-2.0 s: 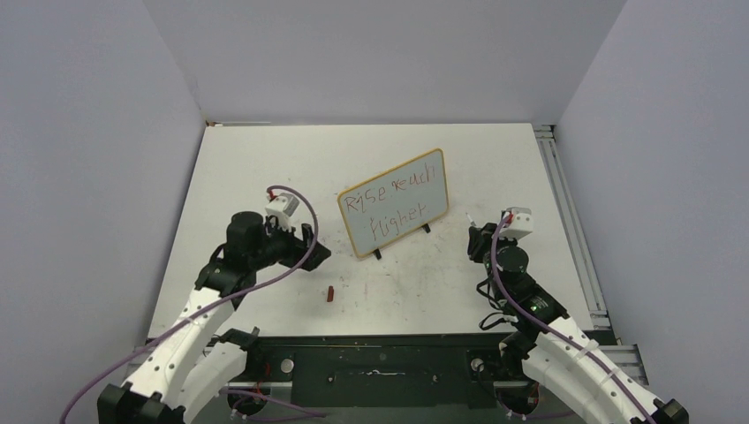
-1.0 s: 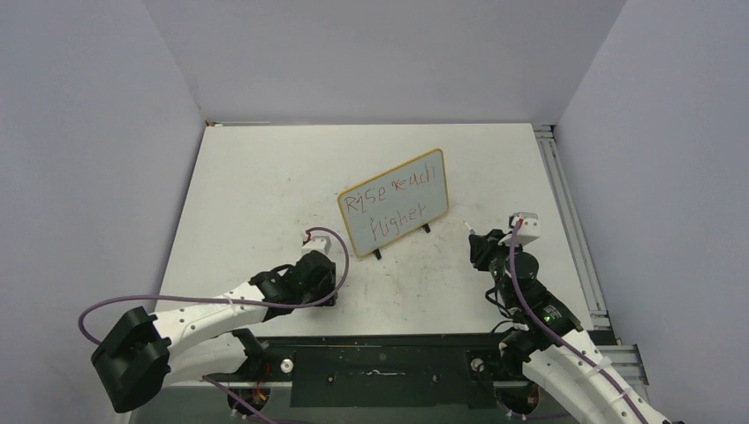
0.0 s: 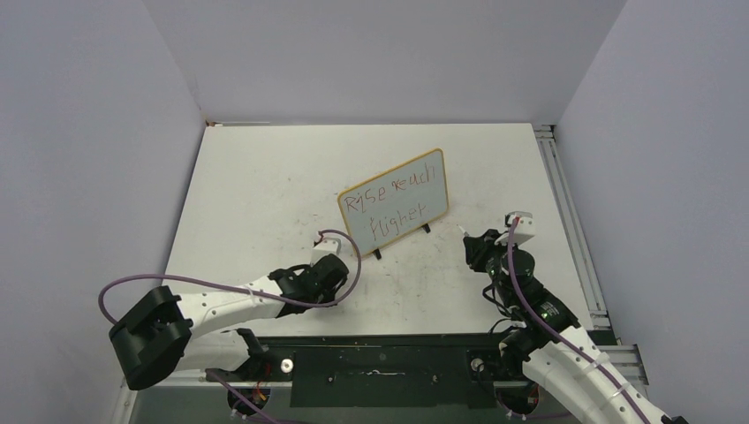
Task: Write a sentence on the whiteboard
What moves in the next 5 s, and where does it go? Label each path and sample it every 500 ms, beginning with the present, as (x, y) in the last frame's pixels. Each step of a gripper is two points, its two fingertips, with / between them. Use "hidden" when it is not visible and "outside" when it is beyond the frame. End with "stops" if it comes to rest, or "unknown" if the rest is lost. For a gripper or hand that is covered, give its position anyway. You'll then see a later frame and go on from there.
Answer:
red marker cap: hidden hidden (363, 283) (370, 298) stops
white marker pen: (472, 240) (433, 251) (408, 269) (405, 284) (405, 291) stops
robot's left gripper: (327, 292)/(331, 293) (331, 262)/(335, 263) (359, 290)/(360, 295) (366, 300)/(367, 305) stops
robot's right gripper: (466, 239)/(471, 239) (436, 242)/(441, 241) (408, 269)/(410, 267) (411, 287)/(412, 285) stops

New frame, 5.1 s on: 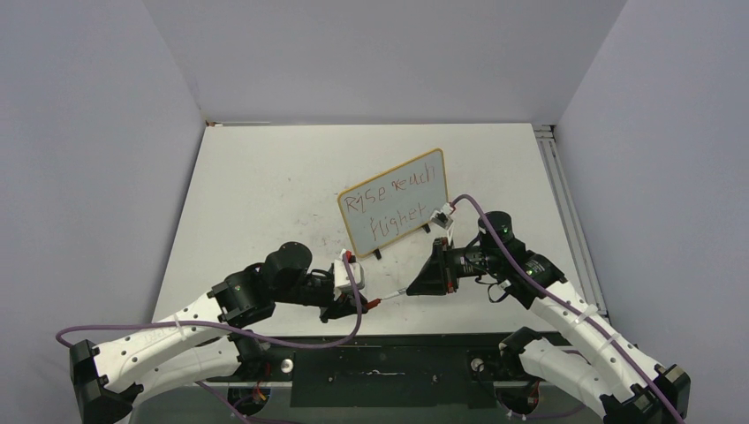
red marker cap: (373, 303) (373, 303) (372, 304) (373, 307) (371, 311) (370, 314) (350, 329) (315, 351) hidden hidden hidden
white marker pen: (403, 292) (403, 292) (398, 295) (396, 298) (394, 301) (392, 302) (390, 303) (391, 299) (399, 277) (421, 264) (449, 242)
robot's left gripper: (368, 303)/(368, 308) (368, 303)/(368, 308) (368, 304)/(368, 309) (368, 305)/(369, 310) (367, 310)/(368, 315) (367, 314)/(367, 319) (366, 315)/(367, 320) (362, 275)/(371, 305) (327, 265)/(350, 277) (312, 277)/(339, 279) (286, 324)/(313, 318)
robot's right gripper: (407, 292)/(408, 290) (407, 292)/(408, 290) (404, 294)/(404, 292) (396, 300)/(397, 298) (391, 304)/(391, 303) (388, 305)/(388, 304) (387, 307)/(388, 305) (391, 297)/(391, 295) (401, 276)/(403, 274) (416, 268)/(419, 266) (446, 236)/(451, 235)

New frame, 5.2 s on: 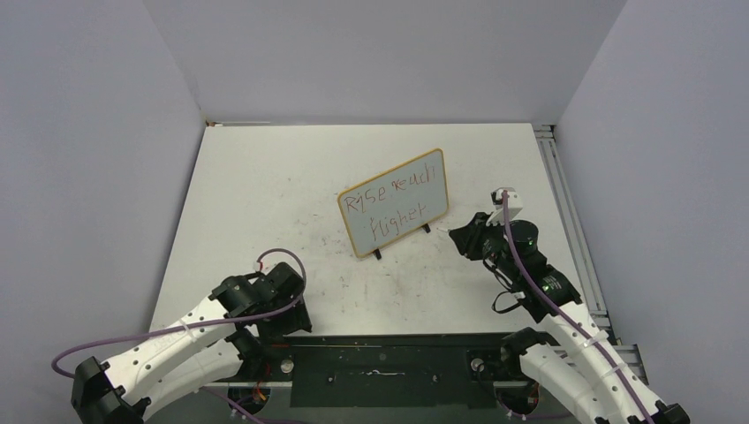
white marker pen: (459, 234) (459, 233) (459, 232) (459, 231) (461, 229) (462, 228) (463, 229) (464, 231) (468, 241) (465, 251) (448, 262)
robot's left gripper: (284, 338)/(308, 329) (279, 344)/(296, 335) (279, 345)/(296, 335) (288, 343)/(304, 334) (294, 342)/(310, 334) (301, 340)/(317, 331) (285, 332)/(310, 318) (286, 303)/(315, 288) (285, 243)/(316, 239) (268, 228)/(301, 228) (264, 226)/(298, 226)
robot's right gripper: (452, 232)/(456, 232) (456, 231)/(461, 231) (455, 230)/(459, 230) (453, 229)/(457, 229) (455, 227)/(460, 227) (458, 226)/(463, 226) (460, 227)/(465, 226) (459, 232)/(463, 232) (464, 242)/(467, 243) (464, 244)/(467, 246) (466, 240)/(477, 248)

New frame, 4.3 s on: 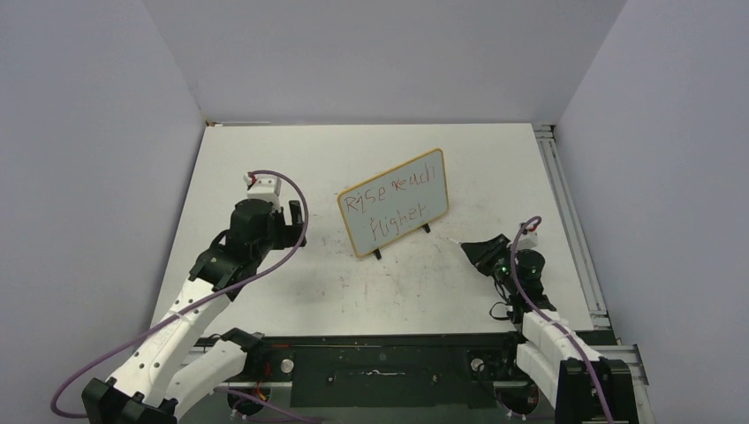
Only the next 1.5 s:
white marker pen: (470, 247) (454, 258) (437, 269) (420, 280)
robot's left gripper: (270, 225)/(303, 225) (266, 227)/(299, 227) (256, 225)/(293, 222) (229, 221)/(269, 212)
robot's right gripper: (464, 244)/(466, 246) (465, 241)/(471, 245) (472, 234)/(494, 248) (476, 213)/(510, 218)

